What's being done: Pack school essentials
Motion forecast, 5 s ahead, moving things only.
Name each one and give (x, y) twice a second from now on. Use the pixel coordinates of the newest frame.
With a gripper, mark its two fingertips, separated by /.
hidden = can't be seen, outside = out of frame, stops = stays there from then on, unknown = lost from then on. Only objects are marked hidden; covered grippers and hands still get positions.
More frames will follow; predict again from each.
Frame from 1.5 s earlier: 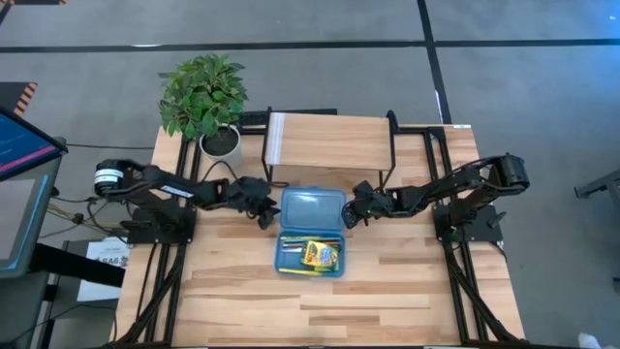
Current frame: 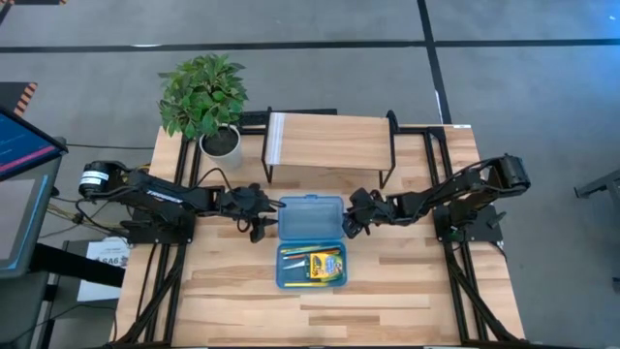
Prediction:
blue plastic pencil case: (311, 242) (306, 249) (301, 263) (301, 267) (300, 269) (299, 270) (298, 271) (299, 272) (305, 266) (310, 259) (310, 258)
robot's left gripper: (277, 211)/(279, 220) (275, 212)/(275, 221) (283, 210)/(284, 220) (285, 220)/(285, 230) (280, 241)/(277, 252) (275, 263)/(271, 274) (281, 274)/(277, 284) (281, 273)/(277, 284) (281, 271)/(278, 281) (286, 263)/(283, 274) (267, 219)/(264, 232)
robot's right gripper: (340, 217)/(344, 212) (336, 220)/(339, 215) (326, 222)/(328, 215) (321, 234)/(322, 227) (317, 260)/(317, 252) (302, 289)/(301, 281) (302, 295)/(302, 287) (305, 288)/(306, 279) (307, 285)/(308, 276) (314, 274)/(314, 265) (317, 246)/(317, 236)

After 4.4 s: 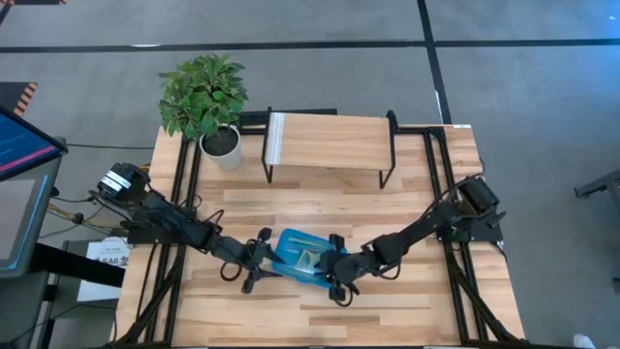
robot's left gripper: (285, 265)/(282, 276) (273, 234)/(270, 246) (240, 199)/(239, 206) (224, 196)/(224, 196) (230, 203)/(230, 203) (238, 210)/(238, 210) stops
robot's right gripper: (314, 275)/(314, 266) (315, 256)/(315, 246) (336, 222)/(337, 213) (358, 206)/(358, 205) (373, 202)/(373, 201) (378, 199)/(378, 199) (376, 197)/(376, 196) (375, 201)/(375, 200) (378, 205)/(378, 205) stops

